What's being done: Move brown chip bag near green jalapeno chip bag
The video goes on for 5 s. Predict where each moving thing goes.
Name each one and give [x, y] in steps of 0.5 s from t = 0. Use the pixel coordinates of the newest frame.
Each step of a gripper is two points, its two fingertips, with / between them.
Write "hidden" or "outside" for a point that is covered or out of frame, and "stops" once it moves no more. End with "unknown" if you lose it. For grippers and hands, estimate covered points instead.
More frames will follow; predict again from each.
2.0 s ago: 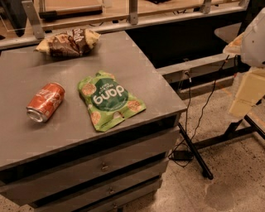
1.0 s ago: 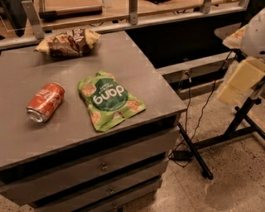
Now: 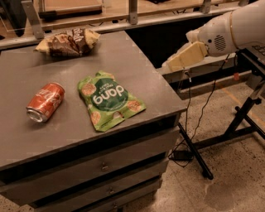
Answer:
robot gripper: [164, 69]/[169, 60] [161, 70]/[167, 60] [148, 64]/[153, 54] [135, 56]/[140, 47] [126, 52]/[133, 43] [111, 48]/[118, 40] [108, 48]/[115, 40] [101, 46]/[108, 37] [94, 45]/[100, 36] [87, 44]/[93, 35] [83, 44]/[89, 33]

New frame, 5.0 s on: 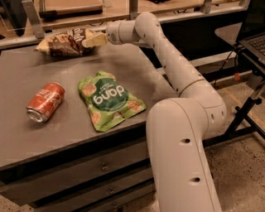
brown chip bag: [68, 43] [68, 43] [69, 42] [70, 41] [74, 40] [82, 40] [91, 40] [93, 41] [102, 43] [101, 46] [100, 49]
robot gripper: [83, 44]/[89, 33] [82, 45]/[87, 33] [84, 41]/[87, 34] [88, 38]/[89, 35] [92, 36]/[93, 33] [100, 34]/[101, 30] [108, 31]/[108, 28] [111, 32]/[111, 29] [121, 34]/[121, 30] [120, 37]/[120, 33] [119, 40]/[118, 36]

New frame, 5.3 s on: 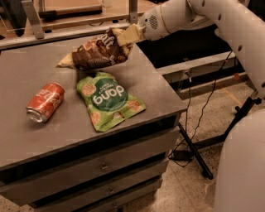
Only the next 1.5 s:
brown chip bag: [100, 51] [104, 58] [106, 60] [106, 60]
robot gripper: [118, 42]/[117, 38] [111, 41]/[115, 34] [111, 38]/[116, 30] [113, 35]/[118, 27]

